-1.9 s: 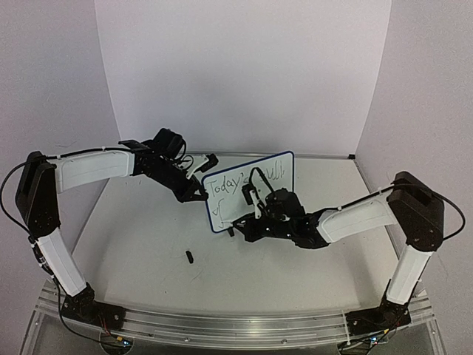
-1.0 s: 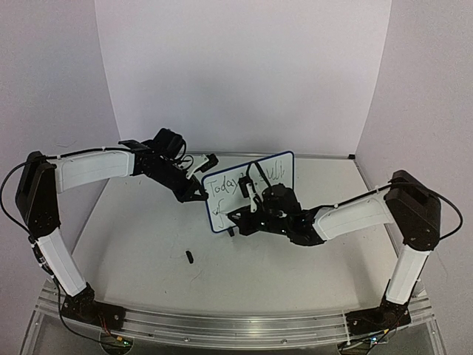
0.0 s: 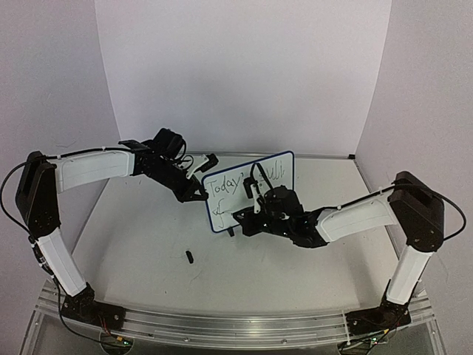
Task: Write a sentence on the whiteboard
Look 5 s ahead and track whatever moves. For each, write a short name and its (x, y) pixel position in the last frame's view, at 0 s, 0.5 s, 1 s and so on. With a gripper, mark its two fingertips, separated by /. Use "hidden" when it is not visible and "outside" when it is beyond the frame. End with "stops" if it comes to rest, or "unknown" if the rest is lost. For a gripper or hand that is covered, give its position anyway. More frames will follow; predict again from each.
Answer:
white marker pen: (236, 214) (244, 214) (251, 214) (253, 210) (254, 205) (254, 204) (254, 206) (253, 209) (255, 204) (255, 211) (255, 218)
right gripper: (232, 216)/(233, 212) (240, 216)/(240, 212) (247, 216)/(248, 212) (248, 212)/(249, 208) (250, 206)/(251, 202) (251, 204)/(251, 201) (251, 207)/(251, 204) (249, 211)/(250, 207) (251, 205)/(252, 201) (251, 212)/(252, 208) (251, 219)/(252, 215)

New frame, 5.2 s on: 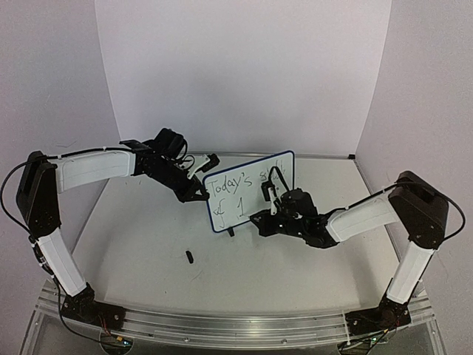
white marker pen: (254, 218) (256, 197) (255, 198) (257, 200) (259, 203) (261, 205) (259, 207) (259, 206) (262, 202) stops
right gripper: (250, 219)/(251, 215) (253, 197)/(253, 194) (251, 199)/(252, 195) (253, 201)/(254, 197) (256, 203)/(257, 200) (258, 206)/(258, 202) (255, 207)/(255, 204) (254, 207)/(255, 204) (258, 202)/(259, 199) stops

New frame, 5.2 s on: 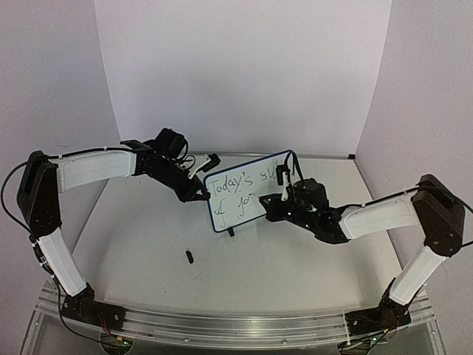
white marker pen: (262, 199) (265, 201) (268, 201) (268, 196) (267, 200) (265, 209) (267, 206) (270, 202) (269, 202) (276, 198) (289, 194)
right gripper: (259, 200)/(259, 197) (261, 202)/(262, 199) (265, 202)/(265, 199) (265, 197)/(265, 194) (263, 202)/(264, 198) (261, 210)/(262, 207) (263, 207)/(264, 204) (266, 202)/(267, 199) (266, 203)/(266, 200) (273, 199)/(273, 196) (286, 195)/(286, 191)

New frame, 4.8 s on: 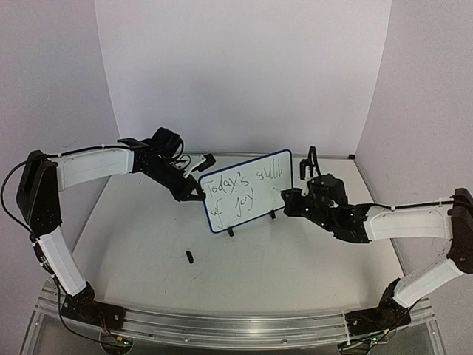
white marker pen: (285, 194) (293, 196) (295, 201) (297, 205) (307, 206) (311, 204) (312, 203) (314, 202) stops
left gripper: (205, 197)/(202, 195) (198, 196)/(195, 193) (184, 187)/(182, 183) (172, 185)/(170, 181) (180, 234)/(177, 231) (196, 248)/(193, 244) (213, 253)/(210, 250) (219, 248)/(217, 244) (218, 253)/(217, 249) (215, 258)/(215, 255) (210, 262)/(211, 257)
right gripper: (281, 195)/(282, 191) (289, 196)/(290, 192) (291, 201)/(292, 198) (292, 206)/(293, 203) (302, 207)/(304, 203) (306, 204)/(307, 201) (308, 203)/(309, 199) (309, 202)/(311, 198) stops

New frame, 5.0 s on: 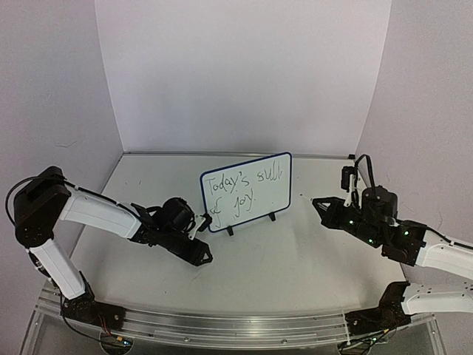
white marker pen: (316, 203) (316, 203) (316, 203) (317, 204) (309, 213) (296, 226) (282, 235) (268, 243) (261, 245) (258, 246) (255, 247)
black marker cap: hidden hidden (197, 260) (197, 260) (198, 260) (206, 260) (217, 260) (226, 260) stops
left gripper: (211, 261)/(211, 257) (201, 269)/(203, 263) (195, 268)/(198, 262) (196, 266)/(200, 259) (196, 266)/(202, 257) (203, 266)/(207, 258) (213, 266)/(216, 259) (221, 266)/(224, 260) stops
right gripper: (312, 203)/(313, 199) (312, 203)/(313, 199) (312, 203)/(313, 199) (313, 204)/(314, 200) (304, 213)/(306, 209) (292, 227)/(292, 223) (278, 236)/(278, 232) (266, 244)/(264, 240) (260, 247)/(257, 242) (256, 248)/(254, 243) (254, 249)/(253, 244)

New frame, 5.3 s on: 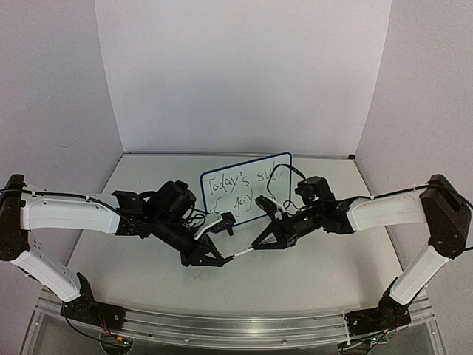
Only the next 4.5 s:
white marker pen: (254, 247) (251, 248) (249, 250) (248, 251) (248, 252) (247, 252) (255, 247) (299, 225) (306, 233) (306, 238)
black marker cap: (227, 260) (229, 259) (230, 258) (232, 259) (232, 260) (231, 261) (237, 255) (282, 226) (290, 227) (290, 231)
left gripper: (221, 266)/(224, 260) (223, 265)/(226, 259) (224, 264)/(227, 258) (225, 265)/(229, 259) (225, 266)/(229, 260) (227, 265)/(230, 259) (225, 253)/(225, 247) (189, 225)/(189, 220) (169, 210)/(169, 206) (146, 189)/(145, 182)
right gripper: (253, 249)/(252, 244) (250, 250)/(248, 246) (247, 252)/(245, 247) (246, 254)/(244, 249) (246, 255)/(244, 250) (245, 255)/(243, 250) (253, 250)/(251, 245) (296, 224)/(297, 221) (315, 217)/(323, 220) (339, 200)/(343, 206)

